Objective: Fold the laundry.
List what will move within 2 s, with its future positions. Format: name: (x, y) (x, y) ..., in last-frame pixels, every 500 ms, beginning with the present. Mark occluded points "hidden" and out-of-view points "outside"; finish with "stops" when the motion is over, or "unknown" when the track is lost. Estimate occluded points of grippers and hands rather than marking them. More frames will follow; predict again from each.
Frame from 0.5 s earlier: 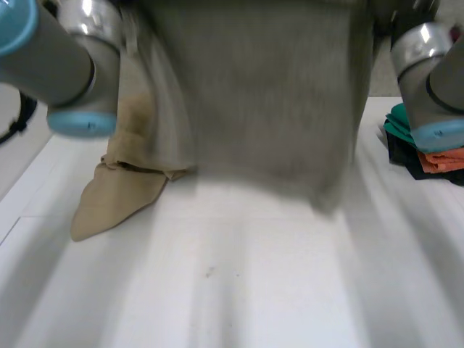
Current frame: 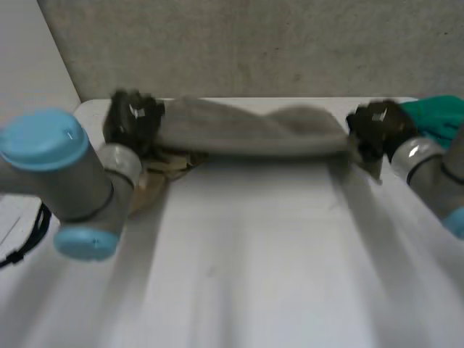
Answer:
gray towel: (255, 133) (254, 157) (261, 171) (267, 184) (274, 198)
left black-gloved robot hand: (154, 147) (144, 161) (146, 183) (147, 204) (149, 226)
right black-gloved robot hand: (357, 152) (358, 199) (378, 207) (397, 215) (417, 223)

